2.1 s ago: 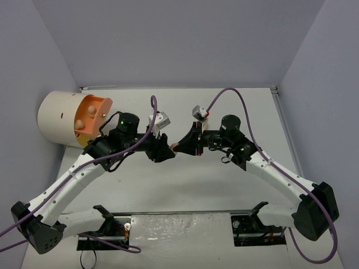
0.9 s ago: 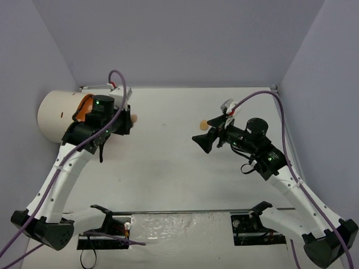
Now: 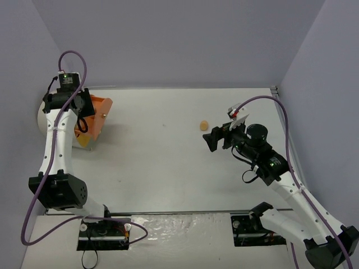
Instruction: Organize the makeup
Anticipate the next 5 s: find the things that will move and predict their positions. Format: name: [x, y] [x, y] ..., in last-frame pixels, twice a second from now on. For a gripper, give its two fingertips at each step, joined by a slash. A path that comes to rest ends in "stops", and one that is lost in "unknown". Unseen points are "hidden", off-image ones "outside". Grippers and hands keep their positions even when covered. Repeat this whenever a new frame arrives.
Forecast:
orange makeup sponge: [204, 126] [204, 126] hidden hidden hidden hidden [179, 125] [179, 127] [180, 129] [180, 130] hidden
robot's left gripper: [80, 116]/[89, 114] [77, 115]/[92, 111] [97, 133]/[119, 129] [109, 153]/[130, 151] [110, 152]/[131, 150] [119, 145]/[137, 141] [153, 134]/[170, 131] [168, 131]/[184, 128] [177, 127]/[185, 125] [181, 126]/[183, 126] [138, 106]/[140, 106]
robot's right gripper: [204, 135]/[223, 124] [205, 133]/[225, 125] [200, 129]/[218, 126] [196, 126]/[209, 126] [203, 126]/[205, 126] [187, 133]/[189, 132] [178, 130]/[179, 129] [179, 133]/[180, 132] [179, 134]/[181, 133] [178, 137]/[184, 130] [186, 140]/[204, 126]

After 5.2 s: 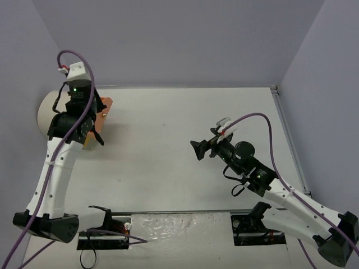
orange organizer drawer: [93, 115] [93, 115] [93, 115] [93, 115] [93, 115] [91, 115] [89, 114] hidden [81, 112] stops
robot's left gripper: [95, 100]/[97, 100] [76, 105]/[78, 105] [78, 105]/[84, 103] [78, 109]/[87, 105] [80, 106]/[92, 102] [117, 107]/[130, 104] [104, 115]/[121, 112] [80, 113]/[100, 107] [76, 102]/[99, 94] [71, 139]/[97, 133] [67, 158]/[95, 154]
robot's right gripper: [191, 141]/[211, 129] [198, 142]/[218, 132] [199, 143]/[218, 133] [199, 143]/[217, 133] [198, 143]/[217, 133] [198, 144]/[217, 134] [199, 144]/[217, 134] [198, 144]/[217, 134] [200, 145]/[219, 135] [229, 126]/[253, 123] [252, 129]/[279, 129]

